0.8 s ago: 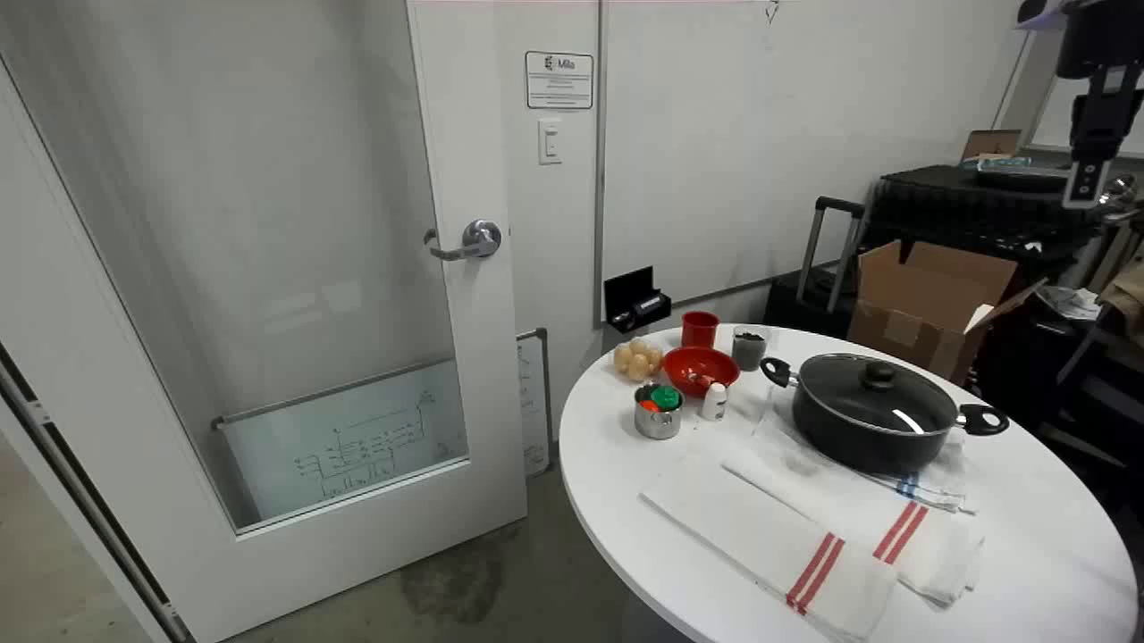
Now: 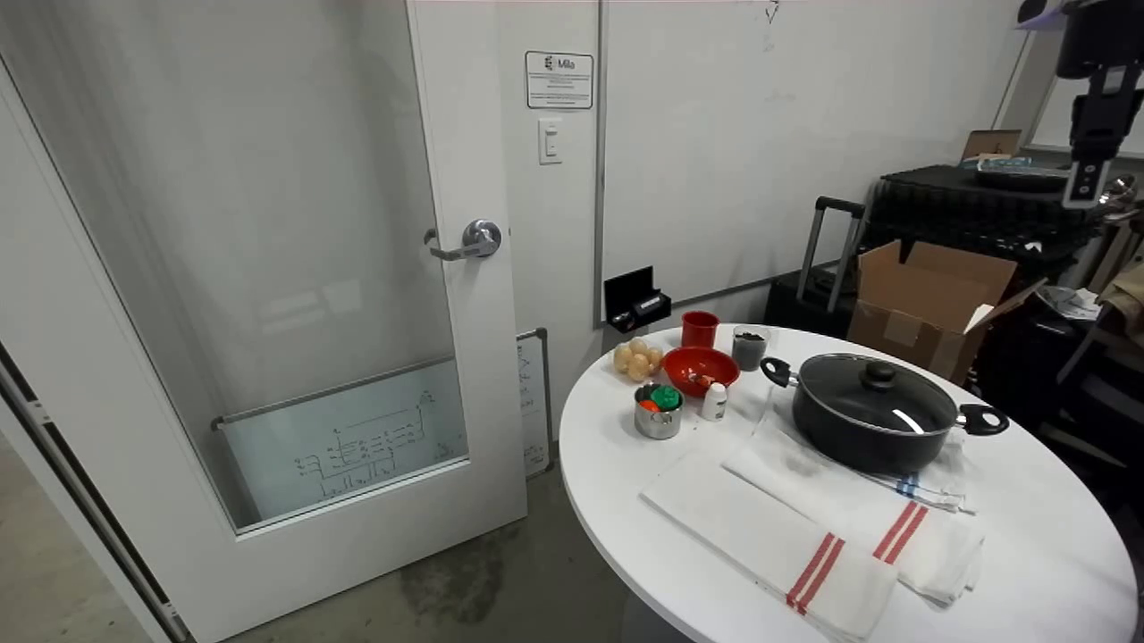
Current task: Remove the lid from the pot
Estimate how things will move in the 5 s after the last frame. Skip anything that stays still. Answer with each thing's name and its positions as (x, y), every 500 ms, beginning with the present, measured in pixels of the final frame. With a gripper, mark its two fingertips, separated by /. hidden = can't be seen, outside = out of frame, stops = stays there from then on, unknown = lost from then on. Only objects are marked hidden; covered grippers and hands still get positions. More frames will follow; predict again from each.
gripper: (1075, 205)/(1075, 206) (1042, 223)/(1022, 229) (994, 264)/(956, 280) (954, 296)/(913, 311) (931, 317)/(890, 329) (917, 339)/(874, 349) (913, 356)/(870, 365) (907, 361)/(865, 370) (906, 365)/(863, 374) (899, 372)/(869, 378) (895, 373)/(873, 378)

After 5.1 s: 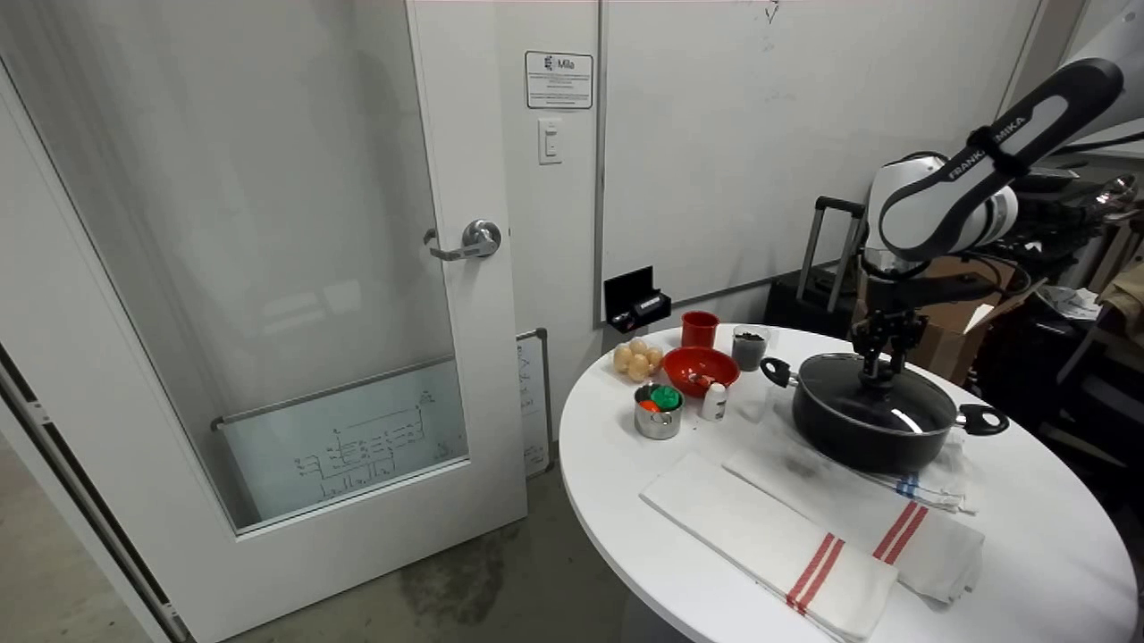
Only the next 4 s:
glass lid with black knob: (876, 393) (871, 374) (860, 366) (834, 384) (802, 417) (777, 445) (761, 466) (755, 478) (751, 480)
gripper: (895, 373)/(873, 378) (893, 357)/(870, 362) (879, 336)/(858, 343) (849, 353)/(833, 366) (814, 386)/(800, 402) (784, 413)/(771, 430) (770, 436)/(758, 453) (766, 448)/(754, 465) (763, 444)/(748, 465)

